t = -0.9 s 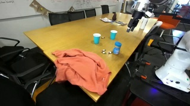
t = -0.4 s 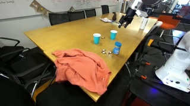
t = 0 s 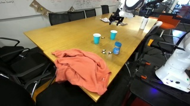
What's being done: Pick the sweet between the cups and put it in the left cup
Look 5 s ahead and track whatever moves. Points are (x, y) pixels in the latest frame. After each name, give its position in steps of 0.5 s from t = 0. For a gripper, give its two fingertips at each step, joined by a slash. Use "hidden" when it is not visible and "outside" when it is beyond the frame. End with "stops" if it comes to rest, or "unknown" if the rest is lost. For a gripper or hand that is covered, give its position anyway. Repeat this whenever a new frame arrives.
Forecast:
small wrapped sweet: (103, 38) (103, 38) (103, 38) (103, 38) (103, 38) (103, 38) (103, 38) (103, 38) (103, 38) (101, 31) (100, 27)
gripper: (116, 25)/(110, 24) (113, 26)/(107, 24) (107, 30)/(102, 28) (106, 33)/(101, 31) (105, 36)/(101, 34) (106, 37)/(101, 35) (106, 37)/(101, 35) (105, 38)/(103, 37) (104, 38)/(103, 37) (100, 32)/(99, 31) (101, 26)/(99, 25)

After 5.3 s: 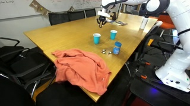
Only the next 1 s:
small wrapped sweet: (100, 27) (100, 32) (98, 34)
gripper: (101, 28)/(99, 27) (101, 32)/(100, 32) (99, 34)/(97, 33)

